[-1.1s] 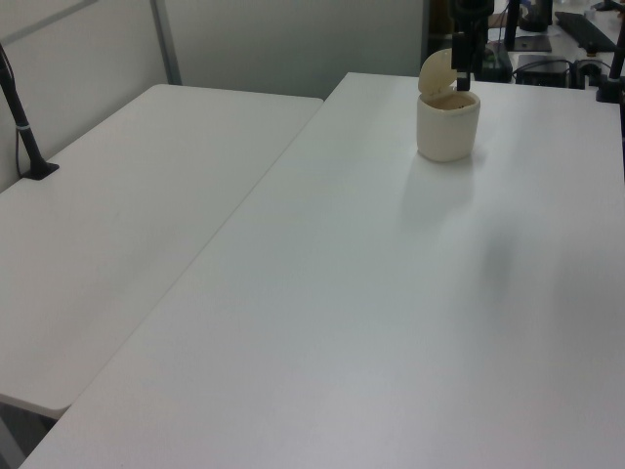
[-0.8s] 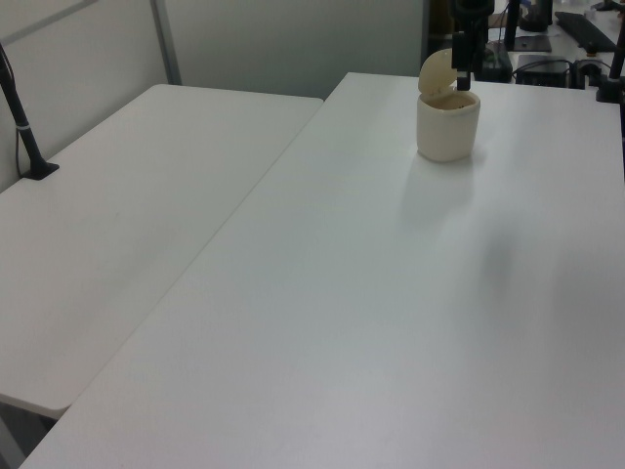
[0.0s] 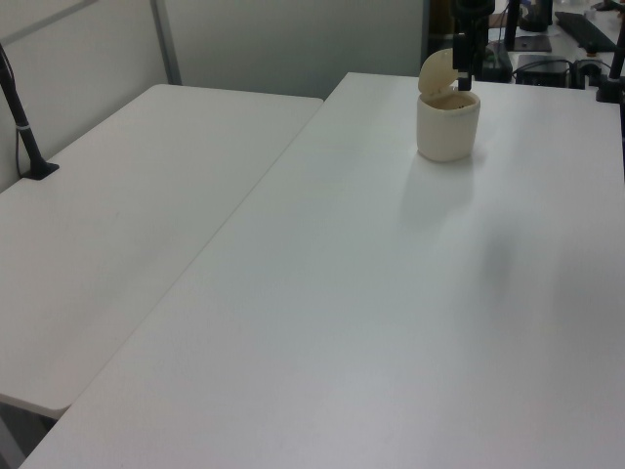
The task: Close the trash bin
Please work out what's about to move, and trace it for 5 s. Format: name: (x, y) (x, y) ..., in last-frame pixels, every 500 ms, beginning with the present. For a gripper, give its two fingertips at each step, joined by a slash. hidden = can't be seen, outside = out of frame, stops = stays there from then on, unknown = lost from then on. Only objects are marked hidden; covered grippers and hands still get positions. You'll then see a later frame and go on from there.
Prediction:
cream trash bin lid: (440, 71) (440, 71) (440, 71) (440, 71) (440, 71) (442, 74) (447, 87) (447, 98) stops
gripper: (477, 75)/(466, 90) (470, 72)/(466, 75) (463, 46)/(463, 46) (451, 29)/(451, 29) (442, 39)/(442, 39) (436, 59)/(435, 59) (444, 84)/(443, 84) (445, 102)/(444, 103) (445, 100)/(444, 101) (446, 88)/(444, 89) (457, 84)/(440, 97)

